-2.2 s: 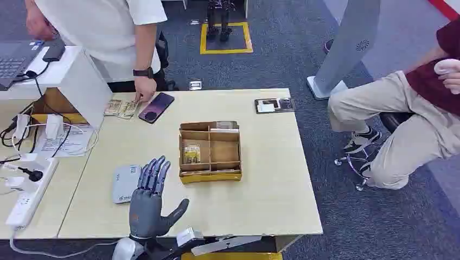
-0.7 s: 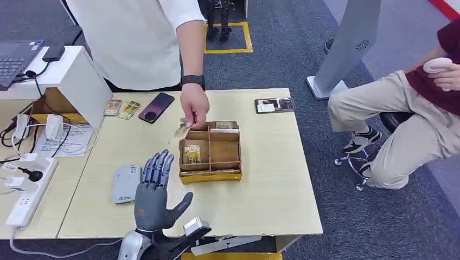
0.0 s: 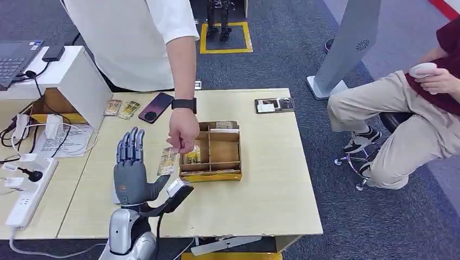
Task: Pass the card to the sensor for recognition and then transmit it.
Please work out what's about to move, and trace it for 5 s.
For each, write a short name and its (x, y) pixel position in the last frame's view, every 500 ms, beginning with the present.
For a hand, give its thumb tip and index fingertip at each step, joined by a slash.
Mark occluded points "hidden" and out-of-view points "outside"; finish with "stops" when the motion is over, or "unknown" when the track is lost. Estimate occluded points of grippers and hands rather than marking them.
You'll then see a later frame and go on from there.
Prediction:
yellow hotel card: (167, 162) (158, 152) (155, 151) (155, 152) (143, 156) (124, 164) (112, 173) (126, 185) (132, 185) (138, 173) (118, 151)
purple smartphone: (156, 108) (156, 108) (156, 108) (156, 107) (129, 82) (85, 41) (49, 8) (52, 10) (55, 12) (49, 7) (46, 7)
white handheld controller: (426, 75) (424, 75) (424, 75) (427, 83) (427, 96) (423, 110) (419, 122) (413, 121) (417, 106) (426, 79) (417, 74)
robot hand: (168, 175)/(142, 130) (162, 164)/(147, 135) (157, 156)/(155, 146) (155, 153)/(154, 147) (143, 157)/(141, 151) (125, 165)/(121, 159) (114, 175)/(109, 169) (131, 187)/(129, 181) (140, 188)/(139, 182) (141, 175)/(138, 168) (118, 151)/(113, 145)
standing person's right hand (with watch): (170, 141)/(175, 149) (163, 137)/(168, 143) (159, 130)/(165, 136) (154, 116)/(160, 122) (131, 85)/(133, 91) (95, 47)/(93, 52) (95, 41)/(94, 47) (189, 119)/(199, 124) (181, 123)/(185, 126) (150, 118)/(153, 130) (125, 120)/(140, 134)
standing person's left hand: outside outside outside outside outside outside (55, 3)/(66, 13) (62, 3)/(78, 12) (66, 4)/(82, 14) (60, 1)/(78, 11) (57, 1)/(75, 12)
seated person's hand: (428, 70)/(415, 80) (426, 70)/(414, 79) (425, 71)/(413, 79) (430, 80)/(419, 90) (431, 94)/(421, 105) (427, 107)/(419, 118) (423, 117)/(416, 128) (417, 115)/(411, 127) (421, 103)/(412, 113) (426, 76)/(414, 85) (416, 71)/(405, 79)

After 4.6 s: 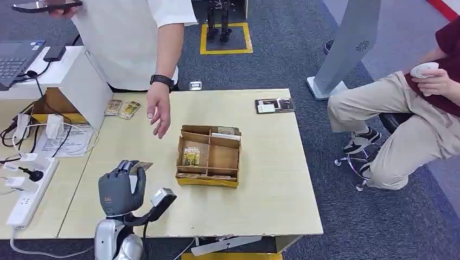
yellow hotel card: (140, 167) (112, 147) (131, 136) (149, 124) (154, 116) (137, 112) (120, 108) (114, 107) stops
purple smartphone: (47, 6) (45, 7) (43, 6) (41, 5) (39, 4) (38, 2) (36, 1) (40, 4) (46, 8) stops
white handheld controller: (426, 75) (415, 74) (428, 73) (442, 72) (448, 71) (445, 71) (441, 72) (430, 77) (424, 80) (425, 78) (425, 74)
robot hand: (141, 168)/(137, 162) (112, 147)/(106, 141) (116, 147)/(95, 132) (120, 147)/(84, 124) (130, 154)/(87, 124) (148, 170)/(114, 138) (167, 186)/(140, 151) (183, 197)/(171, 159) (187, 198)/(182, 159) (186, 196)/(182, 158) (188, 197)/(186, 159)
standing person's right hand (with watch): (150, 118)/(155, 134) (119, 121)/(136, 134) (135, 117)/(147, 126) (151, 114)/(159, 119) (153, 109)/(158, 113) (137, 102)/(140, 107) (120, 95)/(122, 101) (129, 92)/(131, 99) (157, 104)/(164, 111) (170, 114)/(181, 122) (173, 117)/(184, 128)
standing person's left hand: (60, 1)/(77, 10) (56, 1)/(74, 12) (53, 1)/(72, 11) (51, 0)/(69, 9) (48, 0)/(67, 9) (46, 0)/(64, 8) (44, 0)/(61, 8) (47, 0)/(64, 8) (52, 1)/(68, 9) (55, 2)/(70, 10) (57, 2)/(71, 11)
seated person's hand: (426, 72)/(413, 80) (414, 71)/(403, 78) (428, 67)/(416, 76) (442, 63)/(430, 74) (448, 62)/(437, 73) (444, 64)/(434, 74) (440, 66)/(430, 74) (432, 72)/(421, 81) (428, 77)/(417, 86) (428, 73)/(418, 84) (427, 67)/(418, 78)

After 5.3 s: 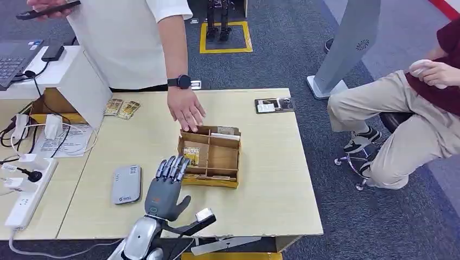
robot hand: (189, 197)/(189, 159) (181, 185)/(183, 146) (178, 180)/(180, 139) (180, 183)/(183, 143) (184, 189)/(189, 149) (185, 181)/(190, 164) (185, 181)/(189, 166) (186, 186)/(191, 158) (188, 188)/(194, 156) (190, 190)/(196, 155) (188, 186)/(194, 154)

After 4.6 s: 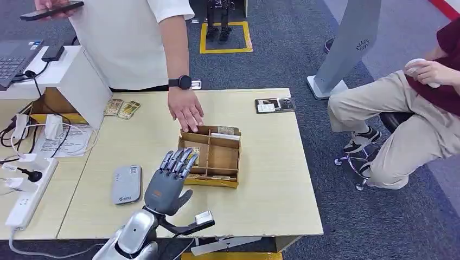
yellow hotel card: (189, 175) (189, 175) (189, 175) (189, 175) (189, 173) (189, 175) (190, 176) (193, 182) (199, 190) (210, 203) (222, 213)
white handheld controller: (420, 71) (421, 72) (422, 74) (423, 75) (423, 76) (424, 74) (425, 73) (426, 69) (428, 64) (430, 60) (434, 59)
robot hand: (190, 190)/(197, 154) (188, 186)/(194, 154) (185, 181)/(190, 154) (183, 176)/(187, 154) (183, 173)/(188, 164) (183, 175)/(187, 167) (183, 177)/(186, 170) (182, 177)/(185, 171) (181, 174)/(184, 170) (176, 169)/(180, 165) (169, 163)/(175, 158)
seated person's hand: (419, 63)/(412, 73) (420, 64)/(412, 74) (420, 65)/(413, 75) (420, 66)/(413, 76) (417, 68)/(408, 75) (419, 65)/(411, 74) (420, 63)/(413, 72) (424, 61)/(416, 70) (429, 58)/(419, 66) (431, 56)/(420, 64) (435, 54)/(424, 62)

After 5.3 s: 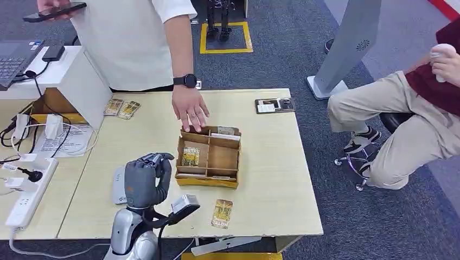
white handheld controller: (442, 59) (450, 60) (444, 63) (425, 66) (415, 64) (409, 64) (406, 65) (404, 67) (403, 69) (401, 71) (397, 72)
robot hand: (167, 162)/(173, 157) (192, 188)/(187, 158) (204, 212)/(205, 174) (208, 217)/(217, 180) (217, 214)/(228, 176) (225, 209)/(235, 172) (229, 205)/(235, 170) (229, 202)/(232, 168) (223, 201)/(225, 166) (217, 200)/(217, 163) (210, 197)/(209, 160)
seated person's hand: (443, 53)/(431, 60) (449, 53)/(440, 60) (442, 53)/(432, 60) (423, 55)/(414, 60) (412, 55)/(404, 60) (407, 55)/(398, 60) (404, 58)/(394, 63) (402, 60)/(392, 65) (401, 63)/(392, 68) (399, 65)/(390, 71) (395, 65)/(387, 71)

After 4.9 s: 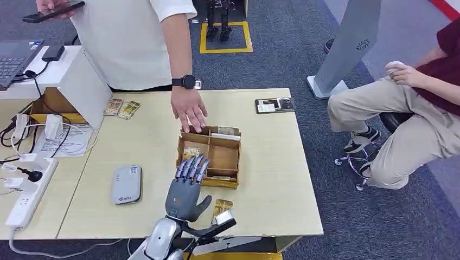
robot hand: (210, 197)/(209, 159) (211, 198)/(211, 162) (217, 200)/(217, 164) (219, 193)/(218, 174) (219, 185)/(222, 177) (224, 192)/(227, 174) (226, 194)/(230, 174) (218, 192)/(218, 163) (221, 195)/(222, 163) (224, 198)/(226, 163) (226, 200)/(229, 163)
standing person's left hand: (52, 8)/(75, 13) (53, 7)/(75, 13) (54, 6)/(76, 12) (52, 4)/(74, 12) (44, 1)/(68, 9) (41, 0)/(64, 5) (42, 1)/(67, 5) (43, 6)/(71, 8) (45, 5)/(71, 10) (46, 5)/(72, 12) (47, 5)/(72, 14)
seated person's hand: (395, 65)/(387, 71) (395, 64)/(386, 70) (395, 61)/(387, 66) (395, 61)/(387, 66) (395, 62)/(387, 67) (397, 58)/(388, 63) stops

